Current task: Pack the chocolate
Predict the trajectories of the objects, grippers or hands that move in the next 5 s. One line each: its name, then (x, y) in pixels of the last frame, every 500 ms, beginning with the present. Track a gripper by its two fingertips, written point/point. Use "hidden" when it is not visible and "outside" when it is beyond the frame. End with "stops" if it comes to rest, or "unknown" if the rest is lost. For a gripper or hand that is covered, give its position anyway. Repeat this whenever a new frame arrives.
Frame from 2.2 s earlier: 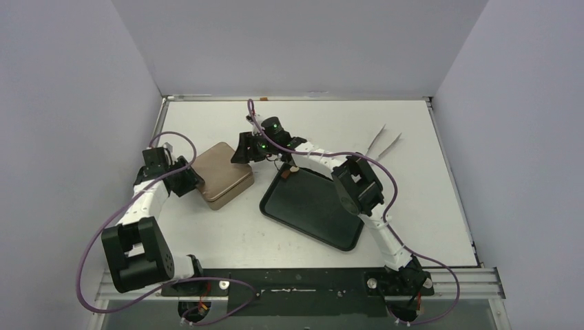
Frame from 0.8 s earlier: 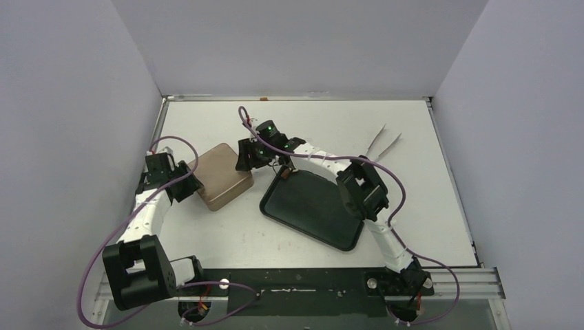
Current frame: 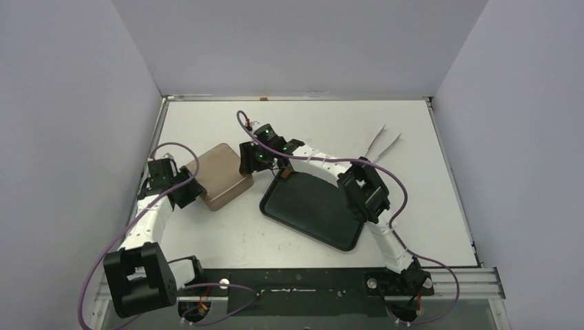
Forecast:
left gripper: (205, 191)/(193, 176) (200, 178)/(189, 162) (191, 155)/(181, 140) (195, 152)/(187, 137) (200, 156)/(193, 140) (205, 158)/(197, 142) (208, 159)/(200, 142) (210, 161)/(202, 145) (207, 162)/(198, 146) (201, 161)/(193, 144) (206, 163)/(198, 146)
right gripper: (240, 173)/(246, 173) (242, 176)/(249, 177) (241, 180)/(250, 183) (231, 182)/(244, 189) (231, 181)/(245, 190) (235, 181)/(246, 188) (238, 178)/(246, 184) (247, 170)/(255, 176) (256, 160)/(265, 166) (246, 160)/(257, 165) (237, 165)/(246, 171)

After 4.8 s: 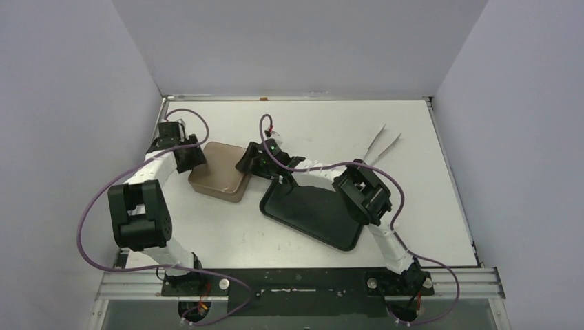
left gripper: (206, 163)/(199, 146) (204, 163)/(197, 147) (206, 156)/(198, 140) (227, 167)/(215, 153) (228, 167)/(215, 153) (207, 160)/(191, 143) (201, 164)/(185, 145) (205, 165)/(186, 146) (205, 163)/(185, 144) (204, 167)/(186, 146) (203, 168)/(185, 146)

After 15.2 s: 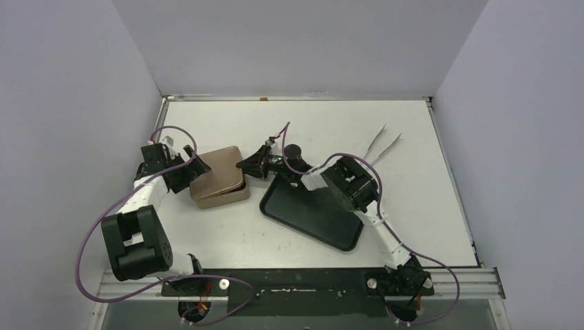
left gripper: (211, 170)/(188, 146) (199, 160)/(172, 139) (197, 162)/(169, 142) (203, 171)/(176, 150) (202, 171)/(177, 150) (202, 171)/(179, 149) (203, 172)/(180, 149) (204, 173)/(183, 150) stops
right gripper: (235, 165)/(244, 171) (238, 160)/(245, 168) (242, 161)/(248, 168) (246, 165)/(252, 171) (248, 166)/(255, 172) (250, 167)/(258, 172) (248, 164)/(256, 169) (245, 161)/(253, 165) (249, 168)/(255, 169) stops

